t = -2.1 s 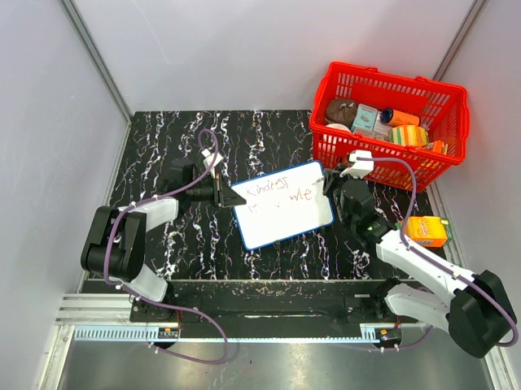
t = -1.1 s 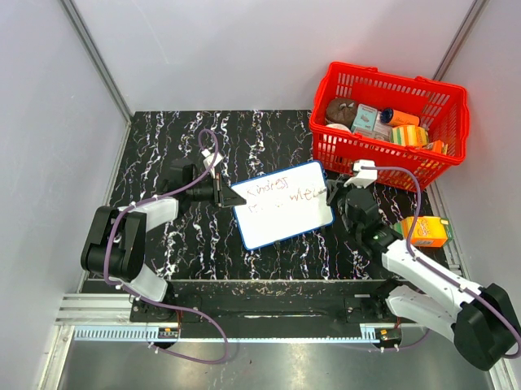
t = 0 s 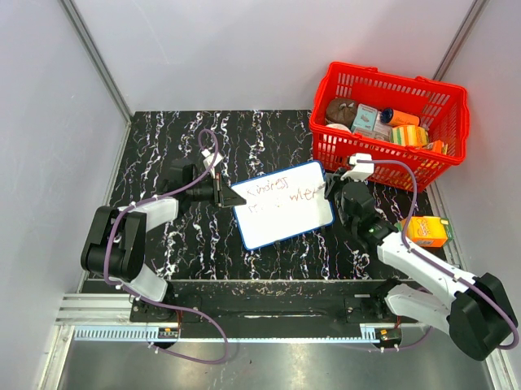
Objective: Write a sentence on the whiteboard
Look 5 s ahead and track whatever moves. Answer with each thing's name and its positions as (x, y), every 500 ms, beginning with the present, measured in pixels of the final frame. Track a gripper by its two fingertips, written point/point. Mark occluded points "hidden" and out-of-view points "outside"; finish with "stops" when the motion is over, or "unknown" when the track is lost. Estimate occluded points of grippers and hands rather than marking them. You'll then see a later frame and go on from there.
white marker with red cap: (331, 181) (332, 181) (334, 186) (333, 187) (307, 196) (274, 212) (273, 211) (276, 213) stops
robot's right gripper: (329, 174)/(331, 174) (331, 173)/(334, 174) (334, 179)/(336, 180) (335, 178)/(337, 178) (298, 190)/(300, 189) (265, 207)/(267, 206) (264, 205)/(266, 204) (270, 210)/(272, 209) (274, 208)/(276, 207) stops

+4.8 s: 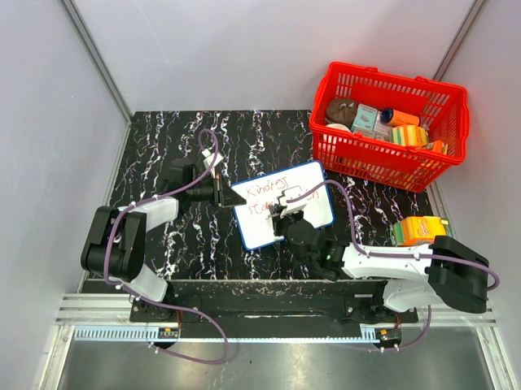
white marker with red cap: (278, 210) (278, 211) (278, 214) (282, 216) (284, 217) (284, 216) (284, 215) (287, 215) (288, 211) (289, 206) (290, 208)
robot's right gripper: (272, 205)/(274, 204) (271, 207)/(273, 206) (271, 209)/(273, 209) (275, 214)/(277, 213) (279, 209)/(281, 208) (281, 207)/(283, 206) (277, 210)/(279, 209) (280, 210)/(282, 210) (279, 206)/(282, 205) (282, 201)/(285, 201) (284, 203)/(287, 203)

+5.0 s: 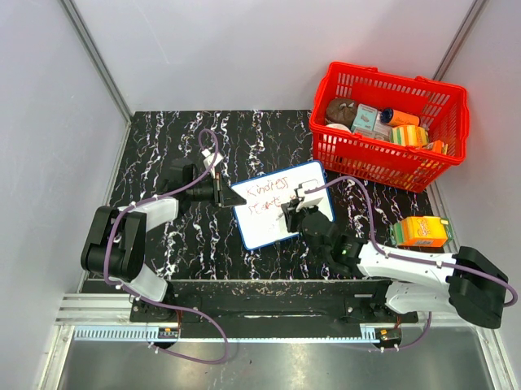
white marker with red cap: (291, 208) (291, 213) (294, 214) (296, 208) (297, 208) (301, 210) (313, 204) (317, 216) (310, 253) (309, 261) (303, 255)
robot's left gripper: (244, 201)/(245, 201) (244, 201)/(245, 201) (244, 201)/(245, 201) (244, 201)/(245, 201) (244, 201)/(245, 201) (244, 201)/(245, 201) (242, 199)/(245, 200) (225, 186)/(242, 193) (202, 180)/(225, 184) (186, 174)/(212, 171) (186, 175)/(211, 172)
robot's right gripper: (285, 204)/(287, 203) (285, 208)/(287, 207) (288, 210)/(290, 209) (291, 201)/(293, 200) (292, 204)/(294, 203) (294, 208)/(296, 207) (310, 197)/(312, 197) (317, 207)/(319, 207) (314, 246)/(315, 246) (314, 255)/(316, 257) (311, 248)/(325, 265)

